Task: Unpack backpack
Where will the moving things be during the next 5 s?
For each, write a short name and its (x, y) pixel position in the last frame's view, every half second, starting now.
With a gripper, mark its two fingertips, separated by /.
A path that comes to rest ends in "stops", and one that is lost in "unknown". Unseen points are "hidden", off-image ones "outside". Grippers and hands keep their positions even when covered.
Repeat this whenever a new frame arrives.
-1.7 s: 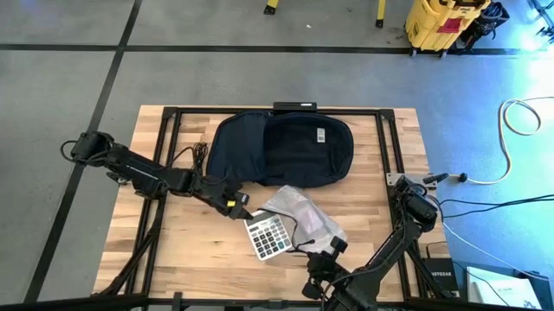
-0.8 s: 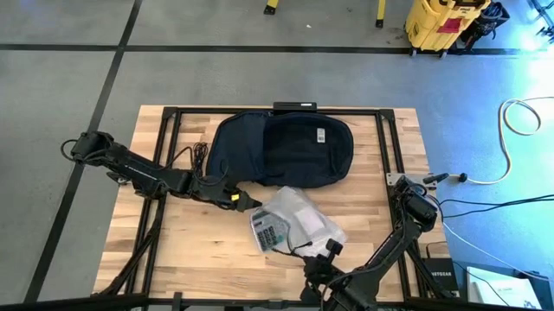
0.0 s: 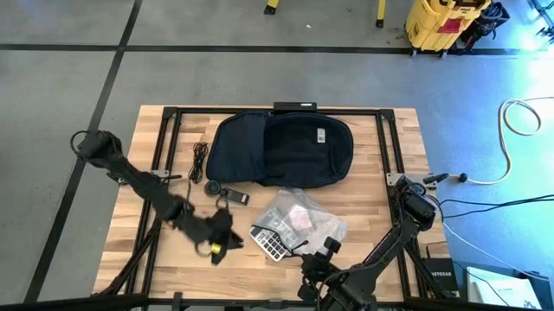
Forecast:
white calculator: (273, 238) (274, 238) (276, 238) (280, 233) (287, 230) (294, 229) (299, 228) stops
translucent mesh zipper pouch: (300, 225) (300, 225) (300, 225) (303, 228) (307, 231) (310, 234) (313, 235) (316, 235) stops
robot's left gripper: (243, 241)/(244, 245) (252, 252)/(252, 256) (259, 252)/(258, 257) (268, 241)/(269, 245) (273, 238)/(274, 243) (284, 235)/(284, 239) (276, 233)/(276, 238) (269, 234)/(269, 239) (259, 260)/(258, 265) (251, 273)/(248, 277) (251, 274)/(248, 278)
robot's right gripper: (302, 255)/(302, 255) (300, 257)/(300, 257) (300, 257)/(300, 257) (298, 265)/(298, 265) (292, 280)/(292, 280) (290, 277)/(290, 277) (289, 277)/(289, 277) (309, 281)/(311, 275) (292, 297)/(297, 283) (277, 282)/(281, 271) (279, 257)/(285, 248)

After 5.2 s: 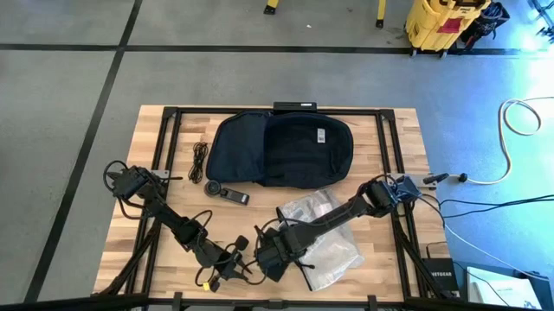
white calculator: (301, 228) (303, 227) (305, 226) (308, 225) (311, 225) (313, 225) (302, 230) stops
translucent mesh zipper pouch: (319, 238) (321, 236) (323, 234) (326, 233) (329, 232) (332, 232) (319, 241) stops
robot's left gripper: (251, 274)/(248, 278) (250, 274)/(248, 278) (252, 272)/(249, 276) (253, 270)/(250, 275) (256, 266)/(254, 270) (260, 260)/(258, 264) (260, 259)/(258, 264) (263, 258)/(260, 262) (264, 263)/(261, 266) (274, 230)/(272, 234) (277, 224)/(277, 227)
robot's right gripper: (281, 260)/(287, 252) (282, 267)/(288, 258) (291, 261)/(297, 253) (289, 258)/(296, 250) (298, 252)/(304, 243) (302, 257)/(307, 248) (287, 259)/(290, 254) (296, 267)/(298, 261) (294, 274)/(295, 269) stops

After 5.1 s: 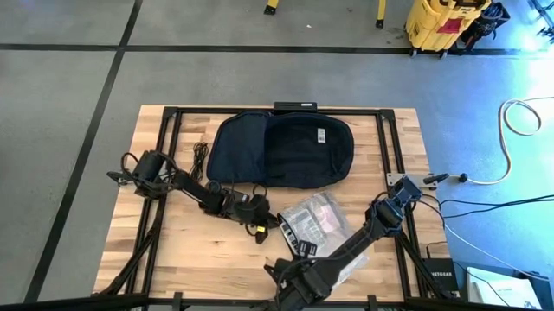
translucent mesh zipper pouch: (321, 241) (321, 241) (320, 240) (318, 236) (316, 233) (309, 232) (308, 237) (308, 238) (308, 238) (308, 236) (301, 233)
robot's left gripper: (278, 220)/(279, 224) (282, 219)/(283, 222) (285, 225)/(285, 225) (288, 217)/(288, 217) (291, 209)/(291, 209) (285, 208)/(285, 208) (282, 215)/(282, 215) (281, 216)/(281, 216) (281, 216)/(281, 216) (279, 219)/(279, 219) (268, 225)/(268, 226)
robot's right gripper: (292, 273)/(294, 267) (293, 272)/(295, 266) (281, 276)/(282, 269) (288, 281)/(287, 274) (283, 274)/(283, 270) (296, 255)/(297, 250) (291, 233)/(293, 230) (298, 237)/(303, 229) (296, 231)/(309, 215) (300, 219)/(302, 218) (303, 211)/(303, 211)

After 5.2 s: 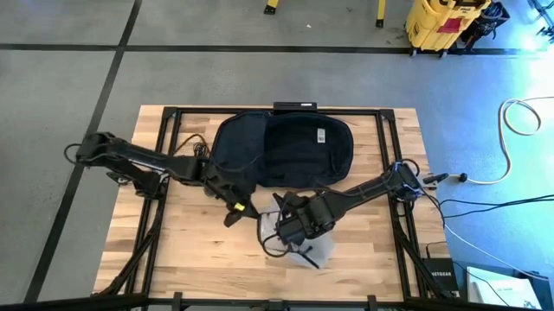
translucent mesh zipper pouch: (297, 232) (314, 219) stops
small black device with round head: (227, 193) (227, 193) (227, 193) (227, 193) (227, 193) (227, 193) (227, 193) (227, 195) (228, 200) (235, 213) (237, 242)
robot's left gripper: (258, 219)/(258, 219) (223, 193)/(223, 193) (215, 184)/(210, 197) (212, 180)/(205, 198) (218, 184)/(213, 202) (218, 181)/(213, 199) (216, 183)/(212, 199) (214, 186)/(211, 199) (213, 192)/(212, 206) (219, 206)/(219, 220) (222, 237)/(223, 252)

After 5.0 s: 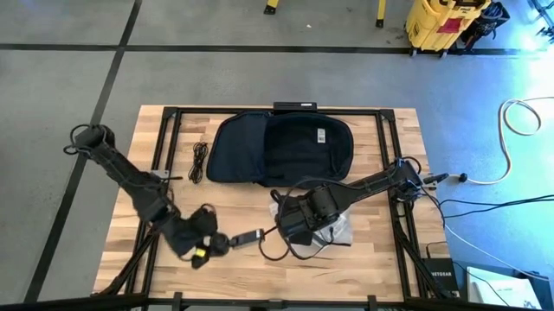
white calculator: (326, 222) (303, 224) (296, 218) (294, 209) (293, 207) (292, 206) (292, 208) stops
translucent mesh zipper pouch: (312, 219) (287, 221) (280, 214) (278, 206) (277, 205) (277, 206) (277, 209) (277, 213) (277, 217) stops
small black device with round head: (237, 242) (241, 251) (243, 241) (253, 231) (254, 214) (255, 208) (256, 210) (258, 212) stops
robot's left gripper: (222, 237)/(223, 252) (226, 252)/(229, 265) (233, 249)/(239, 255) (245, 241)/(254, 241) (256, 221)/(265, 219) (258, 214)/(268, 213) (256, 224)/(264, 231) (248, 261)/(246, 283) (259, 271)/(258, 293) (246, 270)/(245, 292) (235, 274)/(233, 296)
robot's right gripper: (298, 208)/(298, 208) (270, 202)/(270, 202) (262, 193)/(262, 193) (260, 190)/(260, 190) (259, 193)/(259, 193) (260, 194)/(260, 194) (259, 202)/(259, 202) (261, 204)/(261, 204) (270, 227)/(266, 213) (282, 247)/(281, 238) (273, 267)/(273, 266)

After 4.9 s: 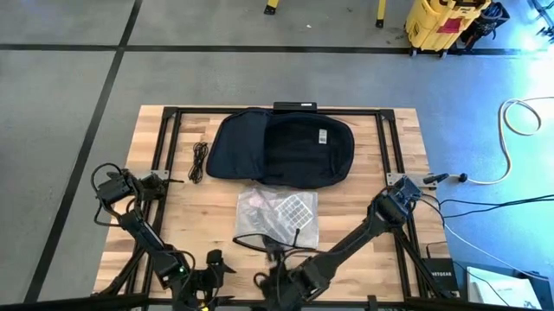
white calculator: (293, 212) (293, 212) (291, 210) (290, 207) (290, 203) (291, 202) (294, 198) stops
translucent mesh zipper pouch: (277, 219) (277, 219) (274, 215) (273, 213) (273, 209) (274, 208) (281, 204) stops
small black device with round head: (259, 215) (259, 215) (256, 212) (256, 209) (255, 206) (257, 205) (262, 201) stops
robot's left gripper: (236, 273)/(234, 295) (235, 277)/(232, 299) (237, 274)/(235, 297) (237, 274)/(235, 297) (236, 275)/(234, 297) (236, 276)/(234, 298) (226, 245)/(225, 269) (205, 169)/(217, 184) (197, 157)/(214, 164) (236, 188)/(244, 204) (276, 213)/(280, 233)
robot's right gripper: (269, 280)/(268, 277) (277, 261)/(277, 261) (267, 243)/(267, 243) (263, 246)/(263, 246) (259, 245)/(259, 245) (265, 224)/(265, 224) (255, 251)/(255, 251) (271, 263)/(274, 253) (308, 279)/(314, 263) (318, 255)/(322, 245) (317, 238)/(318, 234)

